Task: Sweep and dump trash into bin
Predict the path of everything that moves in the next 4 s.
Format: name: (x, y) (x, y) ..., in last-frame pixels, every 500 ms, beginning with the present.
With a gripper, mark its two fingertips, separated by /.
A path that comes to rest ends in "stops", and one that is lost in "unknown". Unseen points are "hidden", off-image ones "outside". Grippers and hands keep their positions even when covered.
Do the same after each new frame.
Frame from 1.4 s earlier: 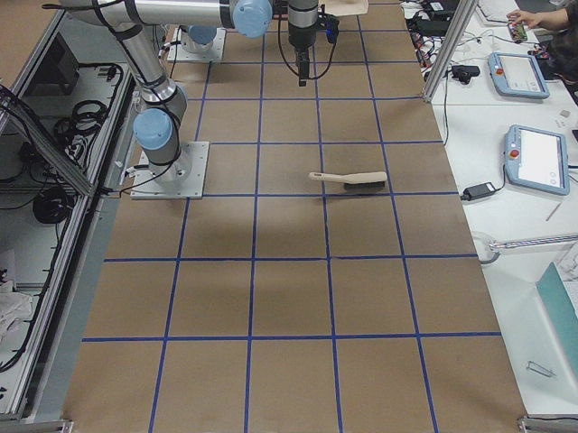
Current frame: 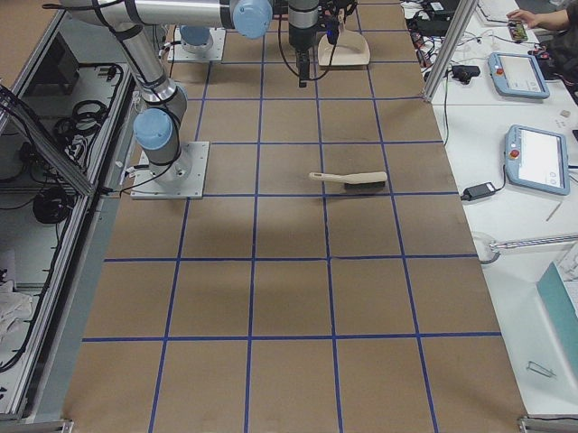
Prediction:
robot's left gripper: (344, 26)/(338, 26) (346, 31)/(339, 32) (347, 31)/(338, 32) (354, 15)/(336, 18) outside outside outside outside outside

